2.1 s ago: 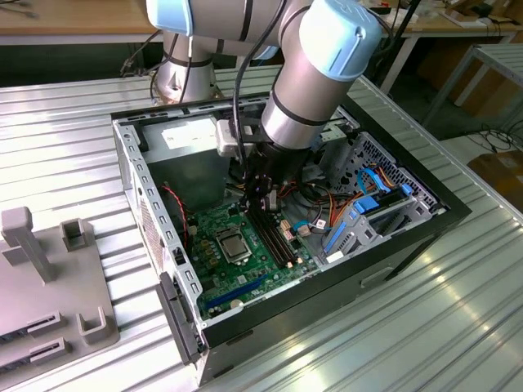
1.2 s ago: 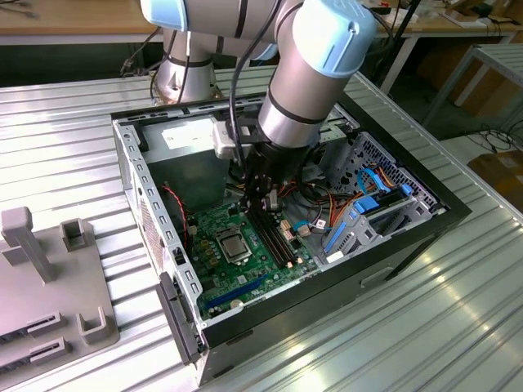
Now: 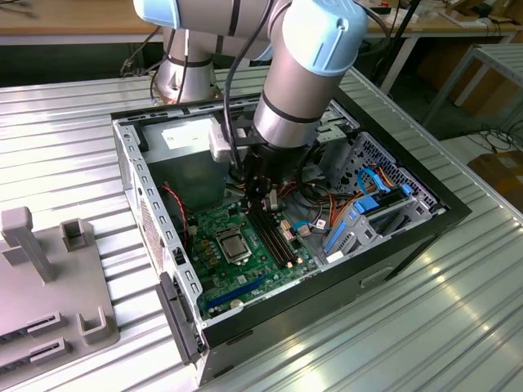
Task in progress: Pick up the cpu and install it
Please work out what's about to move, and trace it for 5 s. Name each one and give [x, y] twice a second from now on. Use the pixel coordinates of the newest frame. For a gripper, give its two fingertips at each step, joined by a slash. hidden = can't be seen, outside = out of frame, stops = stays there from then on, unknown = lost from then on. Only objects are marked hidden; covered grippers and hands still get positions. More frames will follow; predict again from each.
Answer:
gripper: [248, 209]/[248, 210] [246, 210]/[246, 210] [246, 211]/[247, 212] [247, 213]/[247, 214] [248, 216]/[248, 217] [250, 220]/[250, 220] [253, 224]/[253, 225] [255, 229]/[256, 229] stops

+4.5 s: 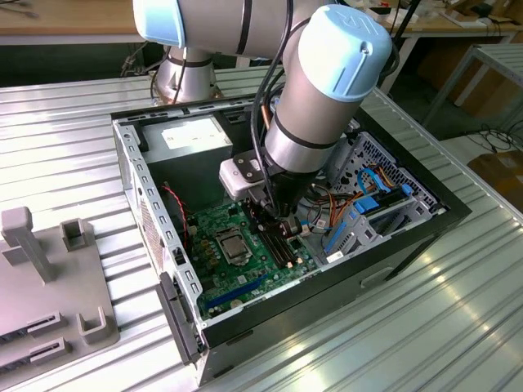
gripper: [256, 230]/[256, 231] [256, 230]/[256, 231] [256, 230]/[256, 231] [256, 231]/[256, 231] [255, 232]/[255, 233] [254, 234]/[255, 235] [254, 237]/[254, 237] [254, 240]/[254, 240] [254, 242]/[254, 243] [255, 247]/[255, 247] [255, 249]/[255, 249]

